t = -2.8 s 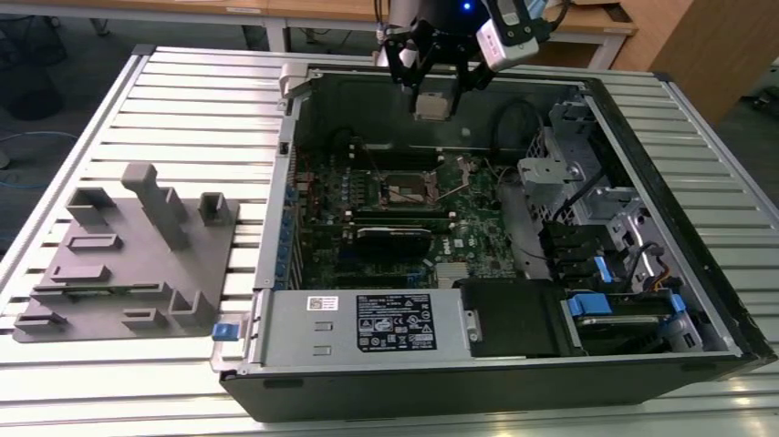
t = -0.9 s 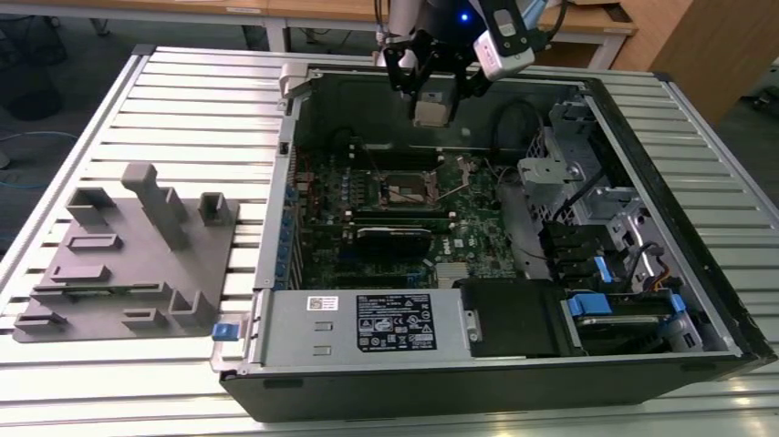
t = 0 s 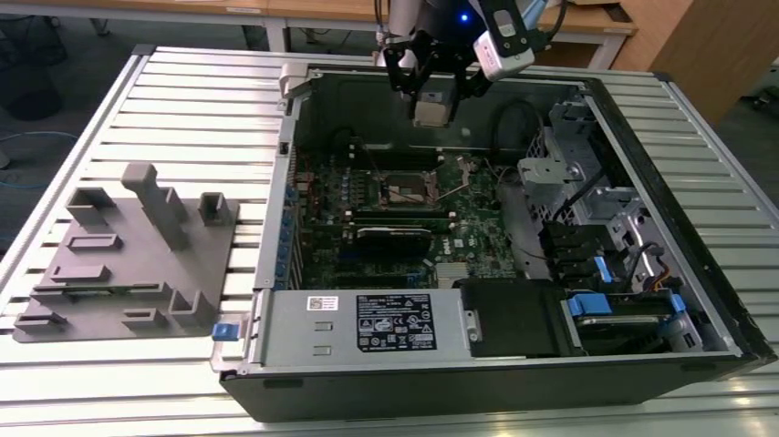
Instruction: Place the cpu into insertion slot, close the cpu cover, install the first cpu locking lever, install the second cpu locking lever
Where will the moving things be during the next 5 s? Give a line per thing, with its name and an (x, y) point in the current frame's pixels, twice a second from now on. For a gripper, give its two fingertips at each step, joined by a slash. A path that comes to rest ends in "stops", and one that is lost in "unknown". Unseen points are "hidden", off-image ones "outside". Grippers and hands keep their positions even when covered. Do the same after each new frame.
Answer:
silver square CPU: (431, 114) (431, 114) (431, 114) (431, 114) (430, 121) (430, 128) (428, 135) (425, 141) (422, 147) stops
gripper: (445, 129)/(413, 128) (445, 129)/(413, 127) (445, 129)/(413, 127) (445, 129)/(413, 128) (445, 135)/(413, 133) (445, 143)/(413, 142) (444, 149)/(412, 148) (439, 154)/(408, 153) (436, 158)/(405, 158) stops

